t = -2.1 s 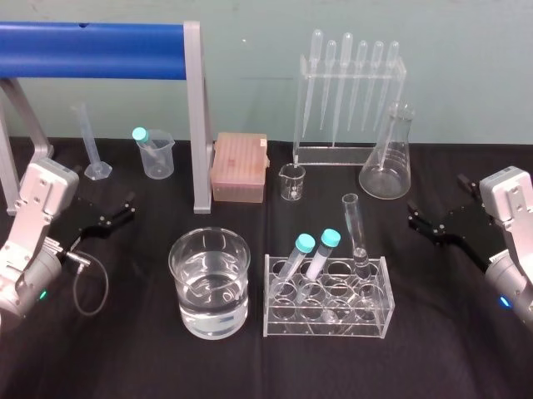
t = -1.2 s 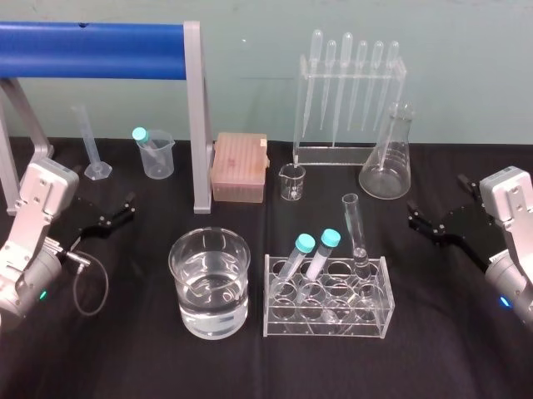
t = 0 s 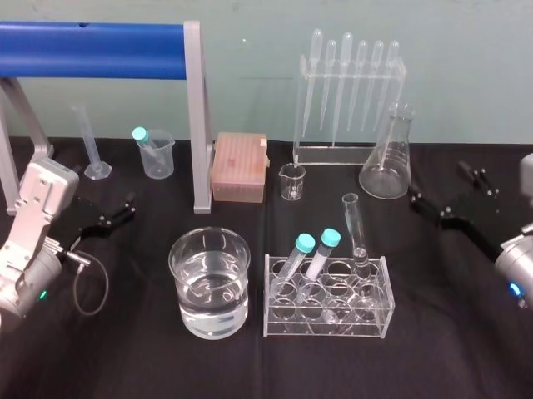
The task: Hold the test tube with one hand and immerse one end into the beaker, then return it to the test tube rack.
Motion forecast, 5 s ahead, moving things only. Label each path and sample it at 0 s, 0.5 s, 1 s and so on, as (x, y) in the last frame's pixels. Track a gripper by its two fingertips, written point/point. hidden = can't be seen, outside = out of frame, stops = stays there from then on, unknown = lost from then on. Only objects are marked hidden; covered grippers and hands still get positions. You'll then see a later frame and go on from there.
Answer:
glass test tube: (359, 253) (359, 253) (359, 253) (359, 253) (359, 253) (359, 253) (359, 252) (359, 252) (360, 251) (369, 218) (378, 185)
robot's right gripper: (410, 183)/(456, 165) (374, 157)/(413, 130) (346, 191)/(378, 152) (329, 215)/(359, 178) (322, 222)/(351, 188) (321, 220)/(351, 186) (321, 219)/(351, 186) (327, 211)/(344, 192) (334, 207)/(341, 199) (334, 206)/(342, 198) (358, 161)/(366, 154)

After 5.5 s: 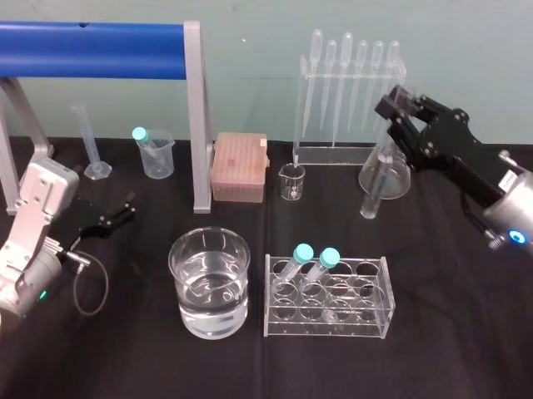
glass test tube: (386, 152) (355, 147) (352, 144) (325, 142) (290, 141) (255, 139) (214, 179) (203, 209) (199, 225) (201, 235) (202, 237)
robot's right gripper: (381, 99)/(389, 93) (342, 90)/(349, 85) (343, 90)/(350, 84) (344, 90)/(351, 84) (344, 90)/(351, 84) (260, 75)/(264, 66) (180, 136)/(180, 124) (175, 170)/(176, 159) (166, 188)/(167, 178) (169, 200)/(169, 190) (168, 203)/(169, 193)

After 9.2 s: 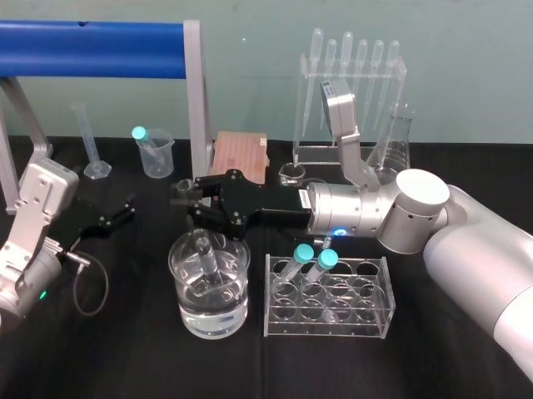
glass test tube: (202, 237) (202, 237) (202, 237) (202, 237) (211, 215) (226, 179) (241, 143) (288, 163) (336, 183) (373, 202) (371, 214)
robot's right gripper: (169, 203)/(169, 193) (169, 203)/(169, 193) (169, 203)/(169, 193) (169, 203)/(169, 193) (169, 203)/(169, 193) (165, 197)/(165, 186) (215, 96)/(216, 82) (344, 83)/(349, 71) (370, 136)/(377, 127) (356, 151)/(362, 143) (355, 163)/(361, 155)

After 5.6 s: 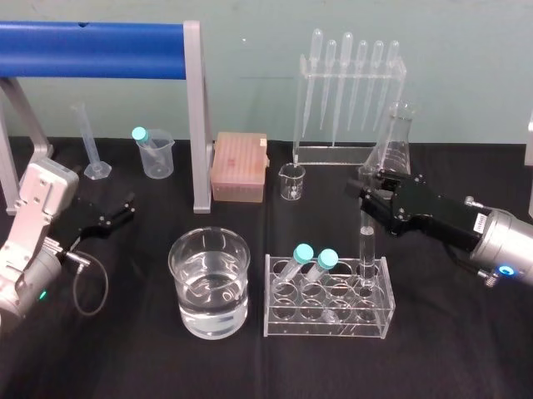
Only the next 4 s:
glass test tube: (367, 229) (363, 240) (362, 243) (362, 244) (361, 251) stops
robot's right gripper: (346, 182)/(352, 174) (342, 196)/(346, 188) (341, 199)/(346, 191) (341, 198)/(346, 191) (335, 204)/(348, 183) (332, 210)/(352, 179) (352, 116)/(382, 75) (364, 158)/(400, 133) (360, 186)/(395, 165)

